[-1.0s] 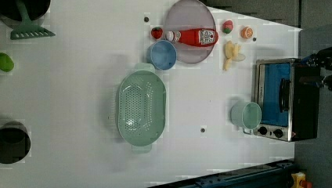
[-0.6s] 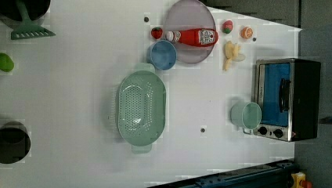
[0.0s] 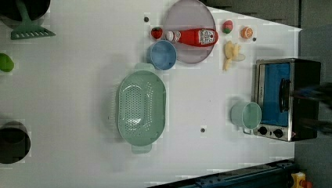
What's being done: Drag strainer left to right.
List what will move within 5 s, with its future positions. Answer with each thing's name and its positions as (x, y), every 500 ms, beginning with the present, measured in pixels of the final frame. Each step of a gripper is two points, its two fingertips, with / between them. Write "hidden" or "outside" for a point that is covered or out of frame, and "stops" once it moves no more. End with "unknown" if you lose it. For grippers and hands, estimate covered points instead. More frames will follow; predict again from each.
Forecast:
green oval strainer: (141, 108) (141, 108) (141, 108) (142, 108) (150, 111) (157, 105) (170, 103) (189, 102) (206, 102) (217, 102) (219, 102)
black two-finger gripper: (292, 94)/(299, 122) (168, 116)/(186, 142) (138, 105)/(147, 132) (140, 94)/(144, 120) (149, 101)/(152, 123) (160, 94)/(162, 117) (175, 91)/(176, 114) (193, 91)/(194, 113) (210, 90)/(210, 112) (220, 90)/(220, 111) (229, 90)/(231, 111)

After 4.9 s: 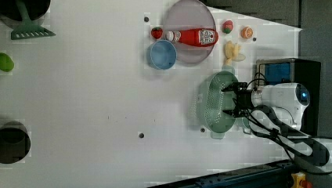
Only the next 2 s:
black two-finger gripper: (222, 90)/(223, 111) (253, 87)/(258, 109) (285, 83)/(293, 107) (313, 84)/(322, 109) (326, 87)/(330, 112)

